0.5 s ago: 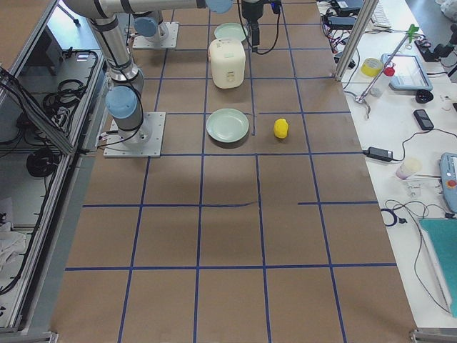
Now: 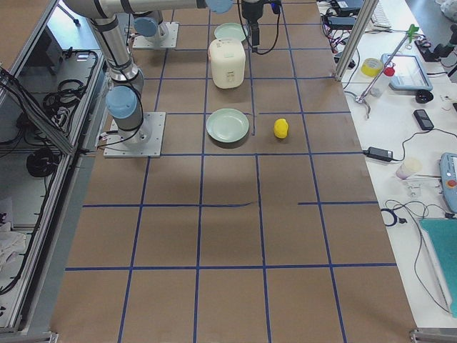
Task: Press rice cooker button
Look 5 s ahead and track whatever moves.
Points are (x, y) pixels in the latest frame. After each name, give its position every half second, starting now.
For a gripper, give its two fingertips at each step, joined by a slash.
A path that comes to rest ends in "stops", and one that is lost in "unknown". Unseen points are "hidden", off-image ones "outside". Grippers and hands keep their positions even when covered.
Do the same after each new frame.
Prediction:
black robot gripper: (255, 51)/(255, 49) (254, 51)/(254, 49) (254, 51)/(254, 49) (248, 51)/(248, 49) (238, 50)/(238, 48) (228, 50)/(228, 48) (228, 52)/(228, 51) (227, 55)/(227, 53) (229, 55)/(229, 54) (238, 53)/(238, 51) (248, 50)/(248, 47)

